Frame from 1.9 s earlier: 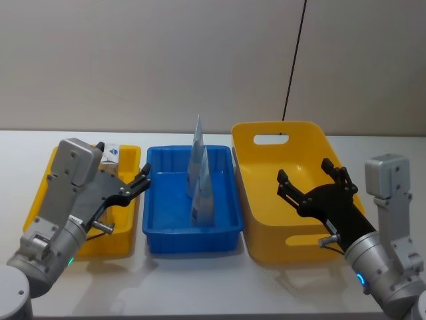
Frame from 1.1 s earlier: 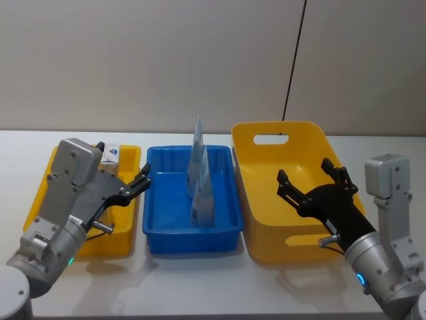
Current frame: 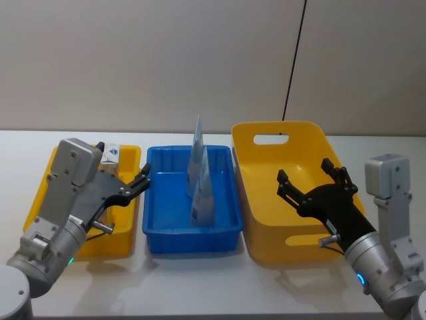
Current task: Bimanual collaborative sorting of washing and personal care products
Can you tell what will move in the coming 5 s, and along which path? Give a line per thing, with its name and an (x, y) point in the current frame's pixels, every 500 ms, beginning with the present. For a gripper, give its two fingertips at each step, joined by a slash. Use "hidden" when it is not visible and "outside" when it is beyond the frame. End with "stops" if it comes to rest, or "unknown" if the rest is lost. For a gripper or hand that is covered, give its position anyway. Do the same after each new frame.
robot's left gripper: (103, 145)/(146, 166) (103, 145)/(146, 166) (103, 145)/(146, 166) (103, 145)/(146, 166) (95, 160)/(138, 181) (78, 185)/(121, 206) (65, 185)/(108, 206) (66, 187)/(109, 204) (69, 190)/(111, 205) (75, 190)/(116, 204) (78, 190)/(119, 204)

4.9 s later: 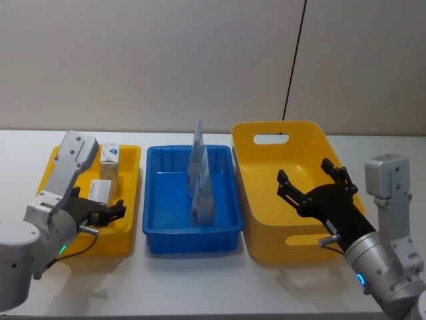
small white carton: (100, 203) (100, 203) (100, 203) (100, 203) (100, 203) (99, 203) (99, 203) (100, 201) (100, 198) (95, 175) (101, 157)
robot's left gripper: (78, 190)/(119, 204) (75, 190)/(116, 202) (71, 193)/(113, 202) (75, 196)/(116, 204) (80, 197)/(113, 203) (88, 198)/(105, 202) (89, 199)/(104, 202) (89, 199)/(104, 202) (90, 193)/(105, 196) (82, 163)/(97, 169) (90, 142)/(104, 150)

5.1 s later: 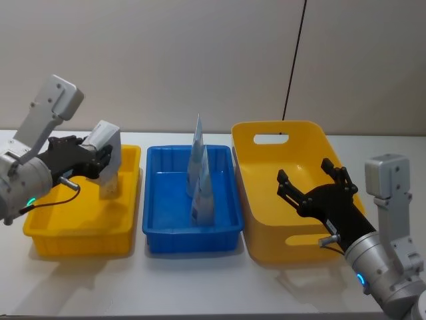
small white carton: (102, 153) (123, 158) (146, 169) (169, 210) (186, 244) (191, 254) (192, 257) stops
robot's left gripper: (92, 140)/(107, 148) (114, 139)/(126, 150) (139, 155)/(149, 169) (166, 193)/(172, 210) (183, 228)/(186, 247) (188, 235)/(190, 254) (189, 238)/(191, 257) stops
robot's right gripper: (281, 172)/(324, 160) (281, 172)/(324, 160) (281, 172)/(324, 160) (281, 172)/(324, 160) (281, 172)/(324, 160) (281, 172)/(324, 160) (281, 172)/(324, 160) (281, 172)/(324, 160) (281, 172)/(324, 160) (274, 181)/(314, 165) (266, 201)/(301, 176)

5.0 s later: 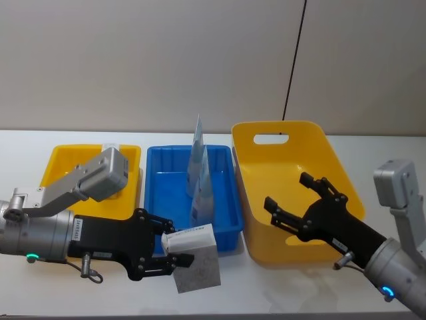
robot's right gripper: (266, 201)/(301, 176) (261, 231)/(287, 194) (256, 270)/(272, 220) (241, 307)/(247, 247) (227, 311)/(231, 250) (215, 304)/(220, 245) (208, 294)/(215, 238) (203, 290)/(210, 236) (192, 281)/(203, 229) (182, 269)/(198, 223) (180, 259)/(191, 229)

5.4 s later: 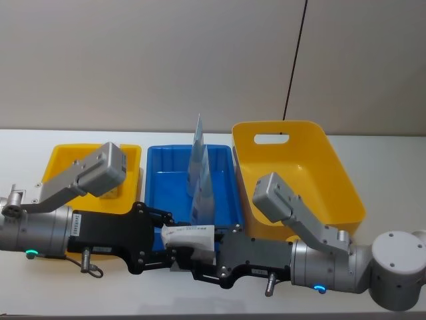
small white carton: (189, 247) (190, 247) (192, 246) (200, 239) (217, 223) (234, 207) (252, 189) (271, 165) (290, 153) (309, 151) (322, 153)
robot's left gripper: (189, 236)/(191, 255) (189, 237)/(191, 256) (190, 232)/(193, 268) (189, 228)/(192, 278) (182, 220)/(188, 268) (168, 195)/(180, 238) (162, 182)/(178, 223) (159, 179)/(177, 219) stops
robot's right gripper: (180, 254)/(189, 233) (181, 252)/(189, 232) (182, 249)/(189, 232) (191, 246)/(197, 230) (207, 248)/(213, 232) (222, 223)/(230, 210) (240, 185)/(250, 175) (258, 162)/(271, 155) (278, 151)/(292, 146) (298, 148)/(314, 146) (315, 150)/(330, 148)

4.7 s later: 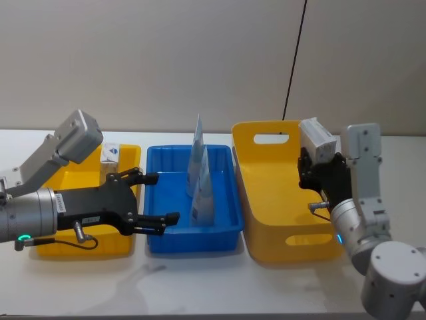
small white carton: (317, 151) (325, 154) (325, 203) (327, 202) (328, 202) (328, 202) (328, 202) (328, 202) (328, 202) hidden (328, 202)
robot's right gripper: (307, 149)/(323, 147) (317, 150)/(333, 148) (311, 151)/(344, 146) (307, 152)/(350, 145) (307, 152)/(350, 145) (304, 152)/(347, 145) (291, 150)/(333, 140) (273, 143)/(314, 130) (251, 152)/(291, 137) (229, 174)/(268, 158) (208, 183)/(247, 165)

